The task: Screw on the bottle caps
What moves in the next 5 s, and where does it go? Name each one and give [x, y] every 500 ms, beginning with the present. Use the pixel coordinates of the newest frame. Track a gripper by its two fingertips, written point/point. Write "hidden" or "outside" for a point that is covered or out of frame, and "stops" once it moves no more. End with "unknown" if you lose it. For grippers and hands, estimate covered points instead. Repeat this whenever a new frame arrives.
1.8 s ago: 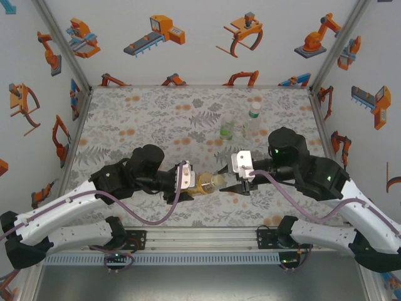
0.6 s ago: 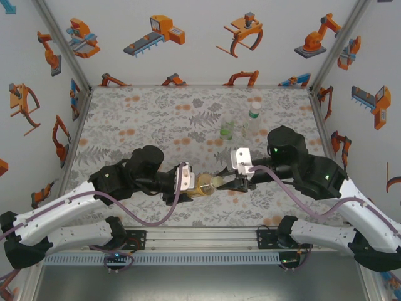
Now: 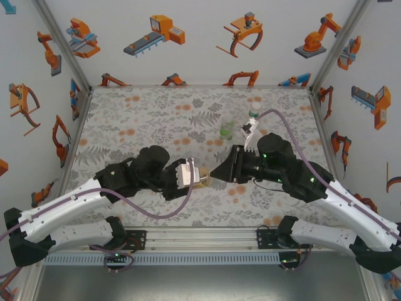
yellow-labelled bottle: [197, 179] [198, 178] [200, 182] [200, 185] [200, 185] [199, 182] [197, 178] [199, 179] [201, 183] [201, 188] [202, 188]
pale yellow bottle cap: hidden [216, 174] [217, 178] [217, 181] [217, 181] hidden hidden [218, 174] [219, 179] [219, 184] [219, 185]
robot's left gripper: [195, 175]/[196, 190] [195, 174]/[196, 189] [199, 179]/[199, 195] [199, 182]/[198, 198] [199, 182]/[198, 198] [199, 180]/[198, 196] [195, 175]/[197, 190] [198, 174]/[200, 189] [200, 180]/[200, 196] [201, 185]/[199, 200] [202, 187]/[200, 203]
robot's right gripper: [214, 161]/[220, 161] [215, 155]/[223, 161] [217, 165]/[225, 153] [215, 186]/[214, 169] [214, 184]/[213, 171] [212, 180]/[213, 170] [213, 161]/[219, 161] [218, 155]/[226, 159] [228, 163]/[234, 153] [224, 188]/[224, 170] [217, 189]/[216, 174]

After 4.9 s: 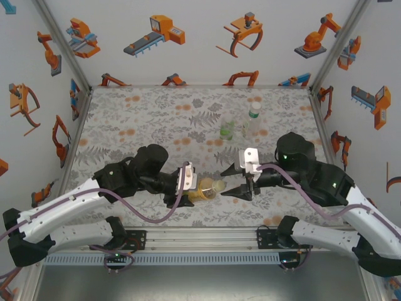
pale yellow bottle cap: [220, 186] [218, 182] [216, 177] [220, 178] [223, 179] [223, 182] [222, 183] [222, 183] [222, 182] stops
robot's left gripper: [202, 187]/[200, 203] [202, 187]/[200, 203] [199, 180]/[199, 196] [199, 175]/[200, 189] [206, 178]/[205, 193] [207, 183]/[205, 198] [206, 184]/[204, 200] [206, 185]/[204, 200] [206, 185]/[204, 200] [203, 178]/[203, 193] [201, 175]/[202, 189]
robot's right gripper: [219, 189]/[218, 173] [217, 187]/[216, 177] [214, 170]/[217, 164] [222, 159]/[227, 162] [227, 160]/[236, 155] [221, 186]/[220, 166] [221, 190]/[219, 176] [220, 189]/[218, 175] [219, 185]/[218, 175] [218, 164]/[223, 160] [224, 158]/[229, 161]

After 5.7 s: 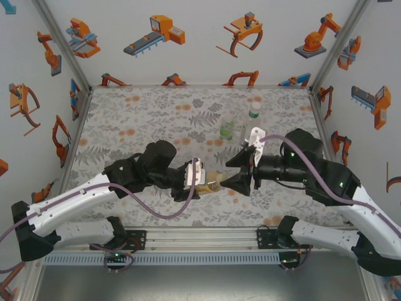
robot's left gripper: [208, 180]/[206, 196] [206, 181]/[205, 197] [206, 181]/[205, 197] [206, 182]/[205, 197] [202, 173]/[203, 187] [204, 172]/[206, 187] [208, 179]/[207, 194] [206, 181]/[205, 196] [206, 182]/[205, 197] [206, 182]/[204, 198] [204, 173]/[205, 188]
robot's right gripper: [219, 173]/[223, 157] [216, 186]/[214, 172] [216, 186]/[214, 171] [215, 181]/[215, 170] [218, 154]/[224, 155] [220, 149]/[228, 152] [217, 171]/[222, 155] [216, 185]/[215, 169] [216, 183]/[214, 170] [215, 181]/[214, 171] [219, 156]/[224, 154]

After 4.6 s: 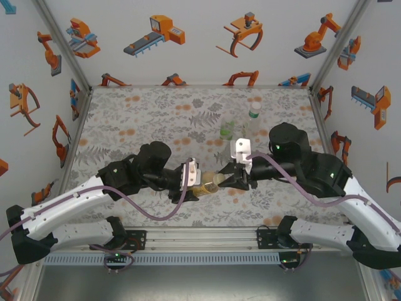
yellow-labelled bottle: [204, 184] [203, 177] [205, 175] [206, 180] [206, 184] [205, 184] [203, 179] [202, 173] [203, 172] [209, 179] [208, 181]
pale yellow bottle cap: [219, 179] [220, 172] [222, 170] [223, 176] [222, 180] [221, 180] [220, 173] [219, 167] [220, 166] [225, 172] [220, 172]
robot's left gripper: [206, 181]/[205, 197] [205, 173]/[206, 188] [207, 172]/[208, 186] [209, 180]/[208, 195] [207, 182]/[206, 198] [207, 184]/[206, 199] [207, 184]/[205, 199] [202, 171]/[204, 186] [202, 166]/[205, 181] [212, 179]/[210, 195] [217, 180]/[211, 197]
robot's right gripper: [215, 179]/[215, 169] [221, 154]/[227, 155] [225, 147]/[235, 149] [220, 173]/[224, 155] [218, 185]/[217, 170] [217, 185]/[215, 172] [215, 183]/[215, 172] [220, 158]/[226, 156] [224, 151]/[230, 153] [224, 162]/[228, 149] [217, 175]/[214, 157]

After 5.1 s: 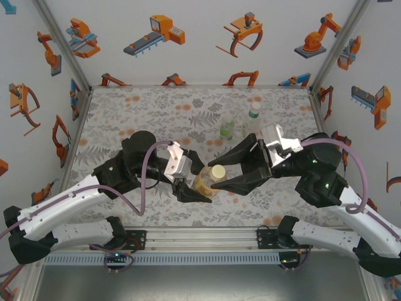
yellow-labelled bottle: [207, 181] [207, 183] [207, 179] [205, 165] [204, 168] [203, 171] [203, 176] [204, 177] [204, 176] [208, 165] [208, 142]
pale yellow bottle cap: [218, 172] [217, 172] [217, 168] [213, 151] [211, 154] [209, 157] [208, 163] [208, 164] [209, 162] [208, 147] [203, 123]
robot's left gripper: [216, 180]/[210, 198] [216, 181]/[210, 199] [216, 178]/[211, 196] [214, 159]/[214, 176] [213, 157]/[215, 173] [211, 164]/[211, 181] [213, 174]/[209, 192] [214, 175]/[210, 193] [213, 172]/[210, 191] [186, 152]/[192, 180] [178, 155]/[188, 178]
robot's right gripper: [219, 177]/[215, 157] [221, 176]/[217, 159] [221, 167]/[219, 154] [214, 143]/[216, 132] [209, 138]/[213, 130] [215, 149]/[219, 139] [212, 168]/[214, 149] [204, 165]/[205, 148] [205, 164]/[205, 150] [203, 148]/[208, 136] [200, 115]/[207, 110]

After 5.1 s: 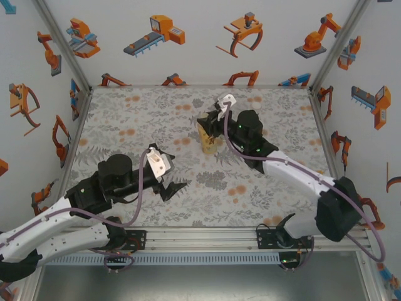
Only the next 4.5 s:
yellow-labelled bottle: [207, 137] [199, 121] stops
pale yellow bottle cap: [202, 117] [197, 102] [196, 103] [197, 104] [199, 106] stops
robot's left gripper: [179, 155]/[189, 178] [180, 156]/[191, 178] [178, 153]/[190, 175] [178, 153]/[189, 174] [169, 150]/[185, 172] [139, 138]/[163, 148] [118, 143]/[141, 145] [117, 141]/[138, 142] [119, 142]/[140, 142] [116, 141]/[137, 140]
robot's right gripper: [199, 112]/[206, 107] [194, 96]/[200, 92] [193, 100]/[199, 96] [191, 102]/[202, 95] [196, 93]/[212, 82] [236, 110]/[259, 100] [265, 144]/[288, 142] [272, 145]/[294, 147] [269, 143]/[289, 145] [271, 141]/[291, 143]

